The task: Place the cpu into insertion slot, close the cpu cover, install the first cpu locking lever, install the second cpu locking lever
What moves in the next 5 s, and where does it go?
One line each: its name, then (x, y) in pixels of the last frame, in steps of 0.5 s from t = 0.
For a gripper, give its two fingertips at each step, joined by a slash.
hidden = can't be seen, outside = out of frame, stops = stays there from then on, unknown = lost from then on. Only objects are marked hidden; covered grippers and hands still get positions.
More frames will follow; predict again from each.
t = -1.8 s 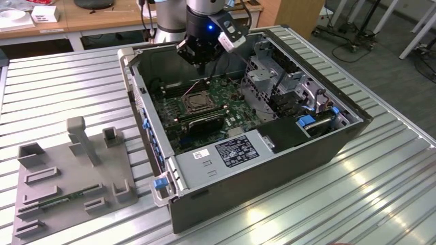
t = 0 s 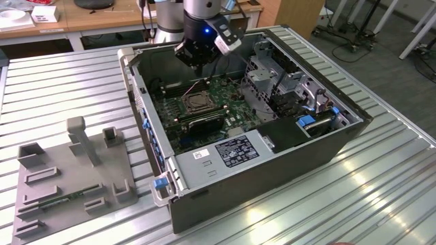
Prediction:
gripper: (199, 77)/(199, 77) (198, 77)/(198, 78) (198, 78)/(197, 78) (197, 79)/(196, 79) (194, 81)/(194, 81) (193, 82)/(193, 83) stops

